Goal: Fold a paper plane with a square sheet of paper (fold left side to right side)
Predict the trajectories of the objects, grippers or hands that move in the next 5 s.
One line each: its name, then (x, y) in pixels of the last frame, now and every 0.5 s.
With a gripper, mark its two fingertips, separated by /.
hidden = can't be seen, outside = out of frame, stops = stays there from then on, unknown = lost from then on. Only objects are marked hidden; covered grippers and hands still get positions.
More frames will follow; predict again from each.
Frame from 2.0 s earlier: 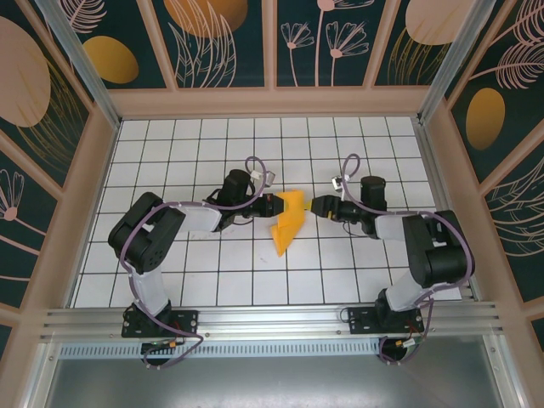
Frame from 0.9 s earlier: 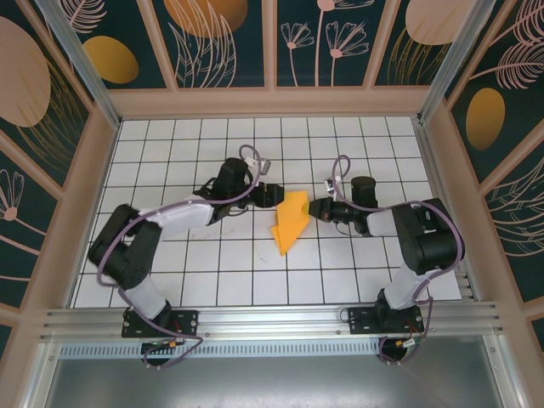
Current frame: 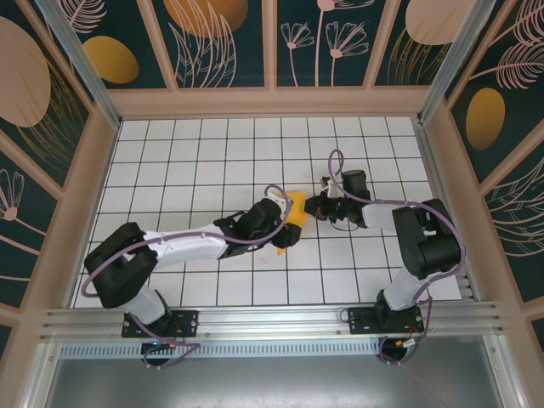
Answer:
robot's left gripper: (284, 226)/(297, 231) (286, 229)/(300, 235) (281, 228)/(295, 233) (281, 232)/(290, 235) (284, 233)/(287, 234) (289, 234)/(291, 234) (285, 230)/(286, 230) (285, 221)/(285, 221) (281, 226)/(281, 225) stops
robot's right gripper: (301, 208)/(301, 208) (300, 209)/(301, 209) (299, 209)/(300, 210) (299, 211)/(300, 211) (299, 208)/(303, 211) (318, 196)/(330, 203) (304, 212)/(316, 218) (293, 209)/(304, 216) (288, 206)/(298, 212) stops

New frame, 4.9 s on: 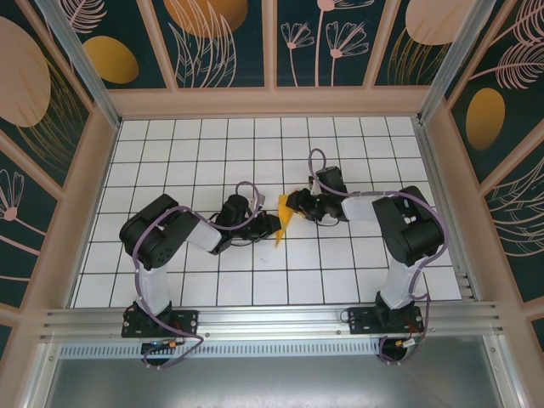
robot's left gripper: (282, 227)/(283, 225) (279, 227)/(284, 223) (271, 216)/(278, 211) (278, 212)/(282, 209) (279, 213)/(280, 213) (279, 213)/(279, 213) (279, 213)/(279, 213) (279, 213)/(279, 213) (273, 212)/(277, 210) (278, 222)/(283, 221) (287, 228)/(292, 226)

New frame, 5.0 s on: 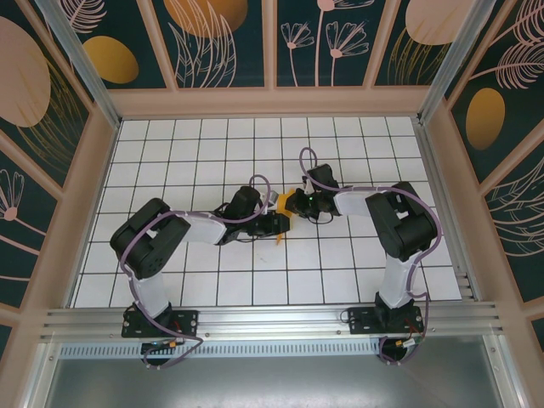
robot's right gripper: (286, 208)/(290, 210) (286, 208)/(290, 210) (289, 207)/(290, 207) (288, 212)/(289, 212) (286, 214)/(286, 214) (286, 212)/(287, 212) (287, 206)/(288, 207) (293, 193)/(293, 193) (304, 178)/(305, 179) (286, 193)/(286, 193) (286, 201)/(286, 202)

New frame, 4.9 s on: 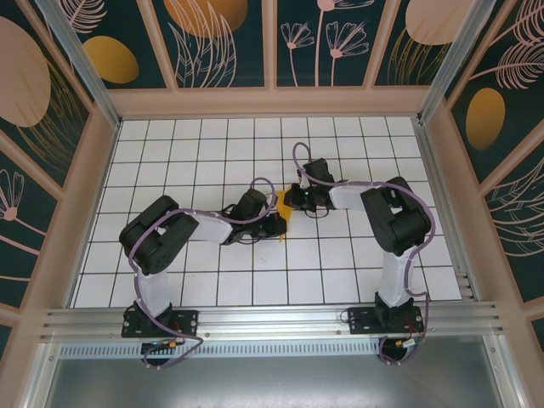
orange folded paper: (285, 209) (285, 209) (285, 209) (285, 209) (285, 209) (285, 209) (286, 207) (289, 205) (291, 202) (295, 205) (300, 211)
robot's left gripper: (285, 229)/(286, 229) (286, 232)/(288, 231) (290, 233)/(292, 233) (287, 235)/(289, 235) (283, 239)/(284, 239) (281, 237)/(283, 237) (284, 231)/(286, 231) (277, 242)/(280, 242) (259, 218)/(270, 217) (246, 208)/(258, 207) (243, 206)/(258, 204)
robot's right gripper: (285, 202)/(286, 202) (285, 202)/(286, 202) (286, 202)/(286, 202) (286, 202)/(286, 202) (286, 202)/(286, 202) (286, 202)/(286, 202) (286, 202)/(286, 202) (291, 190)/(297, 192) (290, 190)/(306, 194) (294, 209)/(295, 209) (311, 214)/(321, 217)

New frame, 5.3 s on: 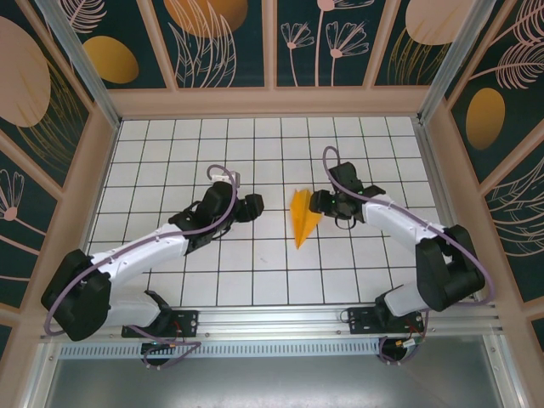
orange folded paper: (303, 214) (303, 214) (301, 214) (301, 199) (302, 180) (302, 169) stops
robot's left gripper: (239, 202)/(259, 200) (234, 202)/(259, 199) (233, 203)/(259, 200) (228, 203)/(254, 200) (227, 205)/(253, 202) (227, 207)/(254, 204) (230, 204)/(257, 201) (199, 187)/(226, 178) (145, 190)/(176, 179) (143, 197)/(174, 189) (139, 191)/(170, 184)
robot's right gripper: (315, 205)/(330, 208) (297, 222)/(310, 224) (298, 227)/(305, 228) (302, 192)/(303, 192) (305, 174)/(306, 174) (303, 180)/(305, 180) (298, 181)/(308, 180) (316, 166)/(340, 166) (368, 181)/(399, 190) (370, 187)/(399, 194) (368, 184)/(396, 189)

